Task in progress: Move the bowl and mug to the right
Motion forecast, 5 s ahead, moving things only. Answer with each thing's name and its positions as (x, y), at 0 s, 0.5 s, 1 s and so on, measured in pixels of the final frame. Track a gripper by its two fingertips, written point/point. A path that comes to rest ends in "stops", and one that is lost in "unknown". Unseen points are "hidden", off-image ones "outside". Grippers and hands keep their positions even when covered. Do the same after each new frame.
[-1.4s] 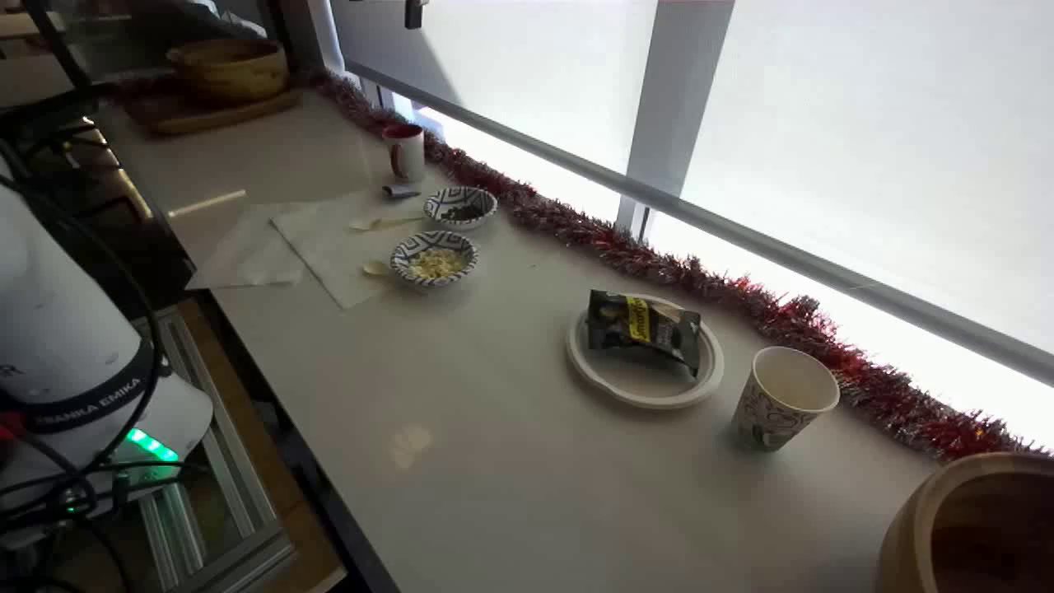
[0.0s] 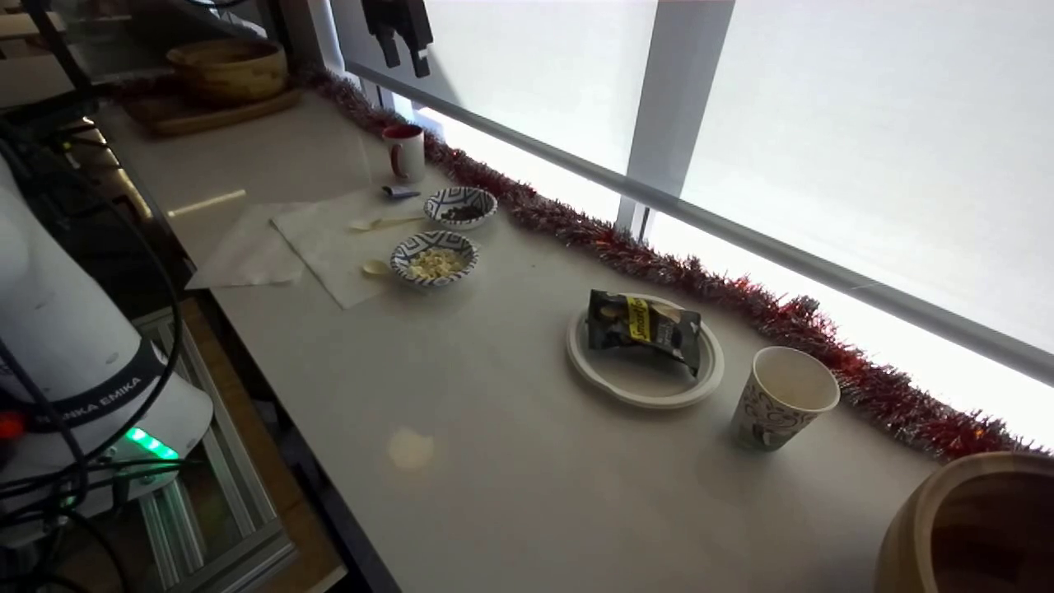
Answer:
patterned bowl with dark dried fruit: (461, 208) (461, 208) (461, 208) (461, 208) (461, 208) (461, 208) (461, 208) (462, 207) (463, 206) (463, 196) (472, 183)
gripper: (423, 74)/(397, 66) (427, 138)/(409, 135) (437, 168)/(418, 164) (451, 181)/(432, 176) (459, 192)/(440, 186) (459, 200)/(447, 197) (459, 200)/(451, 197) (458, 201)/(451, 199) (455, 203)/(452, 203) (454, 195)/(453, 195) (461, 174)/(460, 175)

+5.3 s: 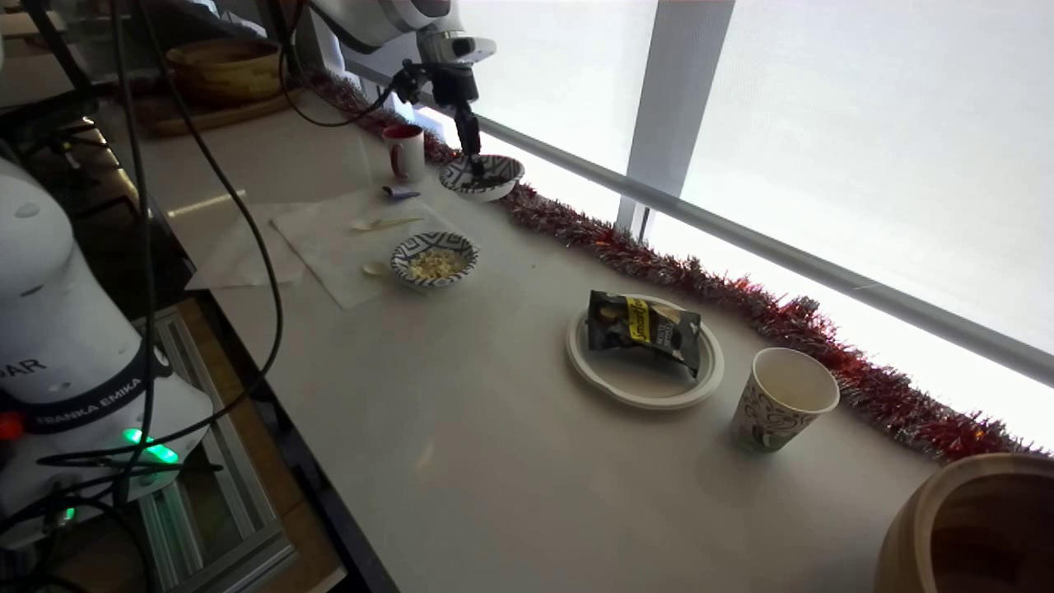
patterned bowl with dark dried fruit: (481, 178) (504, 212) (527, 247) (529, 265) (531, 283) stops
gripper: (480, 174)/(480, 174) (515, 200)/(515, 200) (529, 240)/(529, 239) (535, 272)/(535, 271) (528, 238)/(525, 232) (479, 165)/(461, 159) (429, 140)/(400, 136) (427, 140)/(397, 136) (420, 134)/(393, 122) (421, 142)/(402, 130) (422, 146)/(416, 142)

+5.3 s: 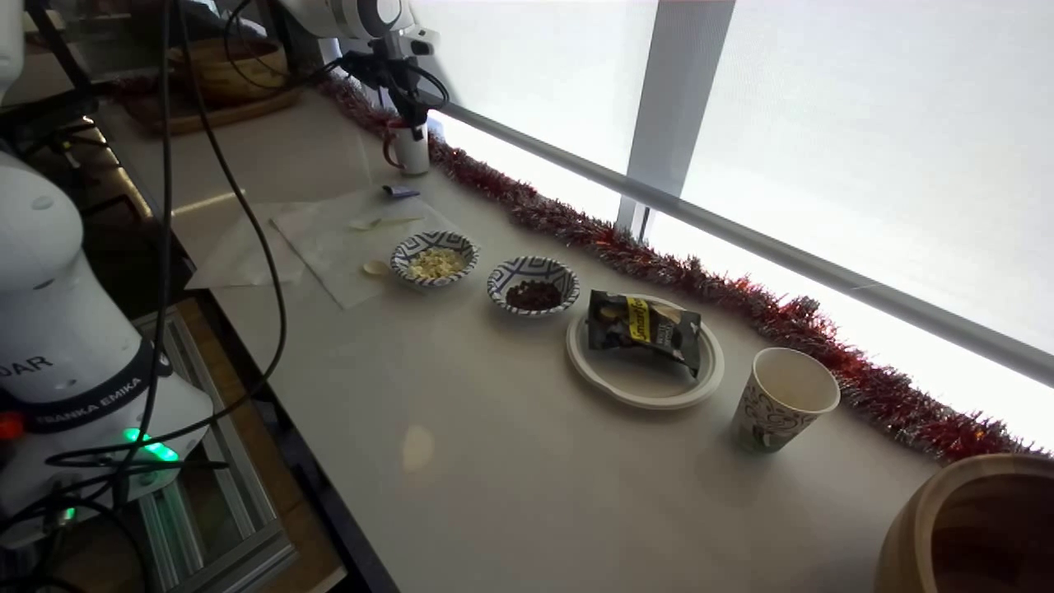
white and red mug: (408, 147) (416, 125) (448, 127) (470, 156) (471, 168) (488, 191) (501, 209) (506, 218) stops
gripper: (419, 138)/(417, 137) (424, 115)/(422, 114) (457, 118)/(456, 116) (479, 152)/(478, 149) (479, 163)/(478, 161) (495, 186)/(494, 184) (513, 204)/(511, 201) (520, 214)/(518, 211) (523, 220)/(521, 217) (531, 220)/(518, 207) (515, 177)/(487, 155)

